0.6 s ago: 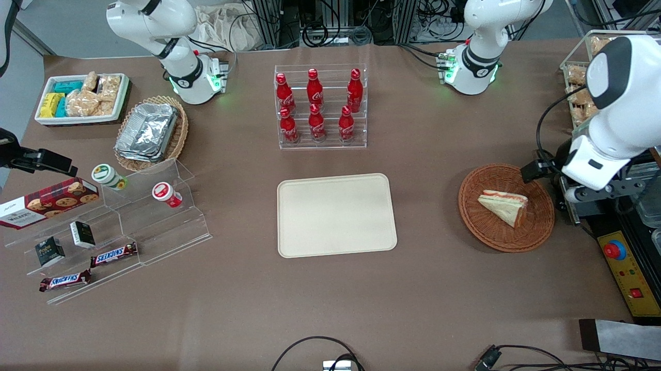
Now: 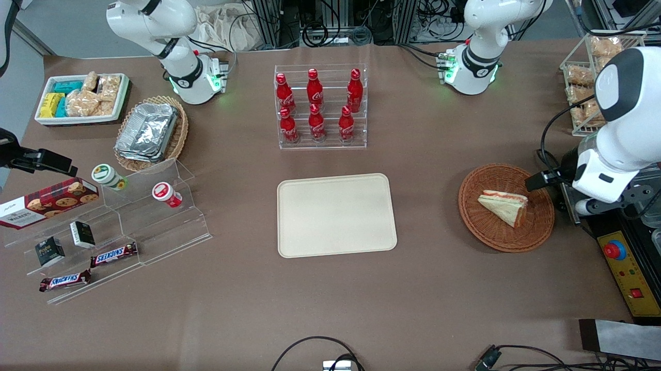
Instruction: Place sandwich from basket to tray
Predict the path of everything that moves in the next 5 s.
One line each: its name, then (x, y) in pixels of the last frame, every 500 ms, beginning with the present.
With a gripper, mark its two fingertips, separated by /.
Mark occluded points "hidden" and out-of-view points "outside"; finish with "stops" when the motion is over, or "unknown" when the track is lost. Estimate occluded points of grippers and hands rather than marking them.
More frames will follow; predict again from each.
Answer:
wrapped triangular sandwich: (504, 206) (504, 206) (504, 206) (504, 206) (503, 206) (501, 206) (502, 212) (456, 209) hidden hidden hidden
gripper: (530, 188)/(564, 177) (518, 206)/(544, 189) (517, 211)/(537, 194) (512, 213)/(530, 195) (506, 213)/(523, 195) (502, 211)/(510, 204) (513, 216)/(522, 212) (452, 210)/(460, 209) (382, 212)/(388, 211) (368, 214)/(374, 214) (367, 214)/(381, 213)

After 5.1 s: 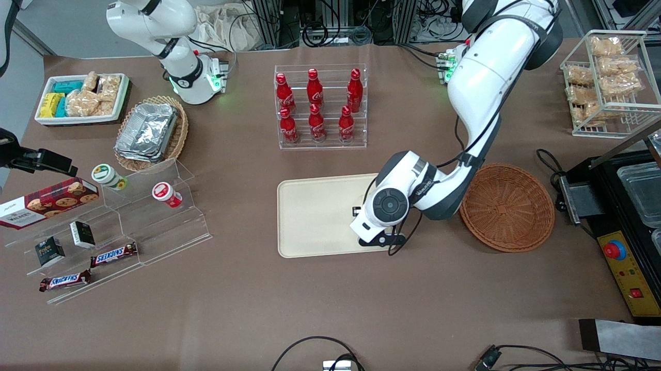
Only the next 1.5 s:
gripper: (367, 213)/(384, 212) (395, 205)/(426, 203) (462, 184)/(496, 184) (514, 182)/(553, 180)

